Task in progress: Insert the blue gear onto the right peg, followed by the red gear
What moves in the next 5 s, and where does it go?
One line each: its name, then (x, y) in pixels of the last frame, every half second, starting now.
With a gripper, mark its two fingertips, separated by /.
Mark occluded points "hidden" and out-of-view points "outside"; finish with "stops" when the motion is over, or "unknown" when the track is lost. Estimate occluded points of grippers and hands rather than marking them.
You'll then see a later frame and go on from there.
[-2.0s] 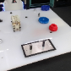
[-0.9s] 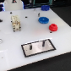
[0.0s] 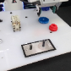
blue gear: (44, 20) (44, 20) (44, 20) (46, 20) (47, 18) (49, 17) (50, 18) (50, 20) (50, 26) (48, 32) (47, 36)
robot gripper: (39, 15)/(54, 13) (39, 22)/(53, 20) (39, 23)/(53, 21) (41, 23)/(51, 21) (43, 21)/(53, 19) (44, 20)/(55, 18) (45, 21)/(57, 19) (43, 24)/(57, 22) (43, 31)/(58, 28) (41, 36)/(57, 33) (40, 41)/(55, 38)

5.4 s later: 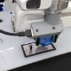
blue gear: (46, 40) (46, 41) (45, 42) (44, 45) (44, 45) stops
robot gripper: (39, 45)/(54, 42) (39, 45)/(54, 42) (38, 47)/(53, 45) (38, 50)/(53, 47) (37, 47)/(55, 43) (37, 40)/(58, 36) (40, 31)/(59, 27) (45, 26)/(63, 23) (49, 26)/(65, 23) (47, 30)/(63, 27) (47, 31)/(63, 28)

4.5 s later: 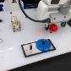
red gear: (53, 28) (53, 28) (55, 27) (58, 22) (56, 21) (52, 24) (51, 32) (49, 38) (47, 41) stops
robot gripper: (47, 30)/(63, 27) (47, 31)/(63, 28) (51, 30)/(60, 28) (54, 25)/(63, 24) (51, 25)/(61, 23) (46, 27)/(58, 25) (44, 36)/(57, 33) (43, 42)/(55, 39) (41, 44)/(54, 42) stops

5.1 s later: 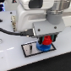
red gear: (47, 40) (47, 39) (47, 40) (47, 40) (47, 39) (47, 39) (47, 40) (47, 38) (46, 40) (47, 39) (47, 39)
robot gripper: (41, 44)/(53, 41) (41, 43)/(53, 41) (41, 44)/(53, 41) (41, 44)/(53, 42) (41, 43)/(54, 40) (41, 43)/(53, 41) (41, 43)/(53, 41) (41, 42)/(53, 40) (40, 44)/(52, 42) (41, 43)/(53, 40) (41, 43)/(53, 40)

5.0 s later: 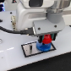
red gear: (47, 39) (46, 40) (47, 40) (46, 40) (46, 40) (46, 40) (46, 41) (47, 40) (47, 40) (47, 40) (46, 39)
robot gripper: (41, 43)/(53, 40) (40, 44)/(52, 41) (41, 44)/(53, 42) (41, 44)/(53, 41) (40, 44)/(53, 41) (40, 44)/(52, 41) (40, 44)/(52, 42) (41, 44)/(53, 42) (41, 44)/(53, 41) (41, 43)/(54, 41) (40, 43)/(53, 40)

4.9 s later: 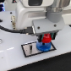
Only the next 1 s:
red gear: (47, 38) (45, 43) (45, 44)
robot gripper: (41, 42)/(53, 39) (40, 46)/(51, 43) (39, 47)/(51, 45)

